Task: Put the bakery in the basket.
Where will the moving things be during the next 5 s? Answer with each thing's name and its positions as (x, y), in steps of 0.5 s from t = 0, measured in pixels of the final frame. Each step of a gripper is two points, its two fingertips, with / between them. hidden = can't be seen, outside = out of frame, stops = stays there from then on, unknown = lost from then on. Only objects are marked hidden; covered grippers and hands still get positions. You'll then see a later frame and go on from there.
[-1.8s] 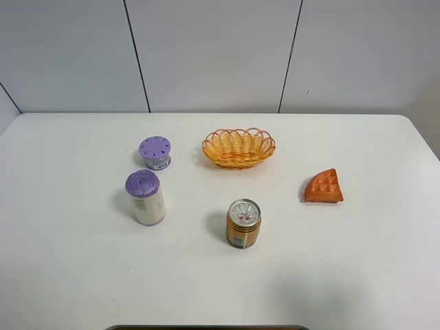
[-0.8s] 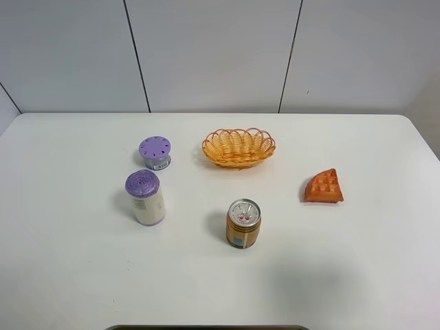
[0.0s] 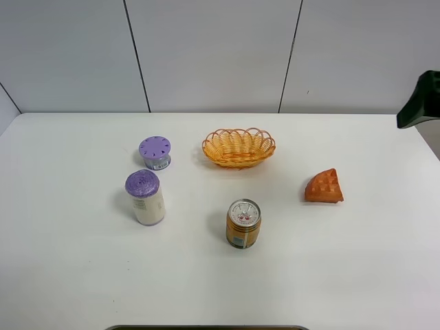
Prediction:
orange-brown waffle wedge: (324, 187) (324, 187) (324, 187) (324, 187) (324, 187) (324, 187) (324, 187) (324, 187) (324, 187) (326, 188) (326, 178)
black robot gripper: (399, 127)/(439, 135) (371, 144)/(414, 151) (343, 160)/(388, 168) (323, 168)/(370, 173) (311, 171)/(357, 173) (307, 179)/(353, 180) (302, 182)/(347, 185) (300, 191)/(343, 194) (303, 193)/(342, 194) (306, 193)/(341, 192) (306, 183)/(341, 182)

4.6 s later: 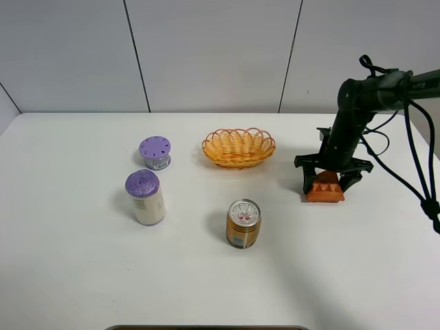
orange-brown waffle wedge: (326, 188) (326, 175) (326, 162) (312, 140) (289, 111) (269, 117) (250, 131) (247, 133) (243, 134) (241, 135) (238, 139)
black robot gripper: (306, 193)/(341, 192) (306, 181)/(342, 179) (307, 168)/(342, 167) (293, 146)/(328, 143) (269, 117)/(304, 113) (250, 123)/(283, 118) (232, 135)/(264, 129) (228, 138)/(261, 131) (225, 139)/(257, 132) stops

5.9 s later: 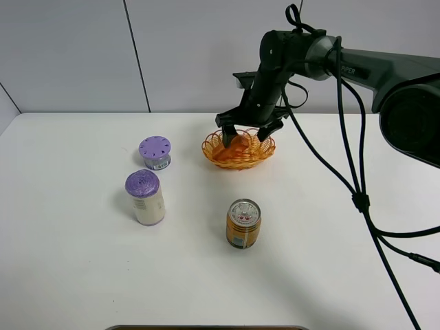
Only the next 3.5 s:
black robot gripper: (226, 146)/(261, 141) (237, 136)/(274, 127) (257, 92)/(300, 82) (311, 68)/(366, 53) (400, 94)/(431, 83) outside outside outside

